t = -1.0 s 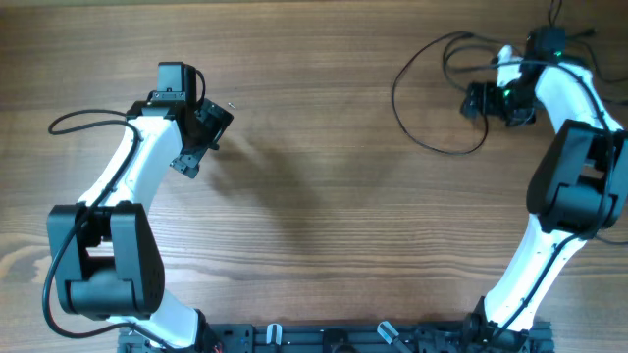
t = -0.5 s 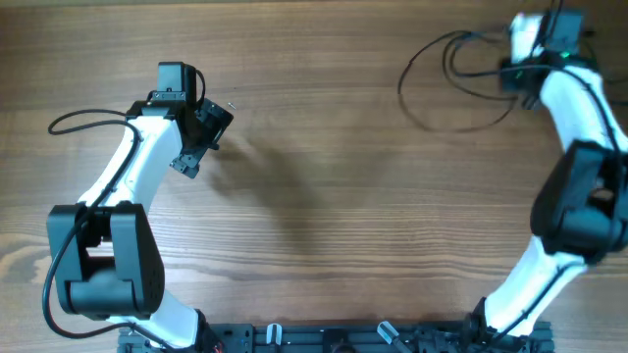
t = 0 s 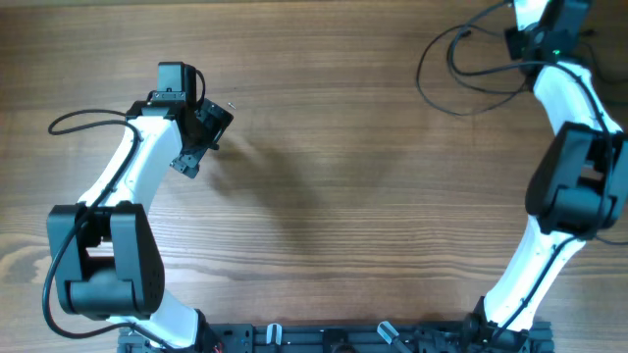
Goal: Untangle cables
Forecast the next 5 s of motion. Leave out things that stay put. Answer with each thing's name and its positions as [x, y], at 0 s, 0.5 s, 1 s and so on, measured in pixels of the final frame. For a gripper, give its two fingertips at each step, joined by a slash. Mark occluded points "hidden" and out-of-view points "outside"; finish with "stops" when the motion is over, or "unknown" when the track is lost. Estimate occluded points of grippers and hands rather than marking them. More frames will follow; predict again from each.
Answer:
robot's left gripper: [197, 162]/[222, 125] [197, 162]/[222, 124] [187, 120]/[229, 94] [154, 207]/[204, 188] [152, 216]/[197, 190] [152, 216]/[197, 190] [153, 216]/[197, 190] [153, 216]/[197, 190] [153, 216]/[197, 190] [136, 233]/[172, 205] [168, 191]/[211, 182]
robot's right gripper: [528, 18]/[529, 18] [492, 25]/[539, 34] [511, 85]/[574, 95] [517, 207]/[591, 215] [500, 288]/[577, 284] [467, 183]/[512, 182] [440, 184]/[488, 177] [454, 181]/[508, 176] stops

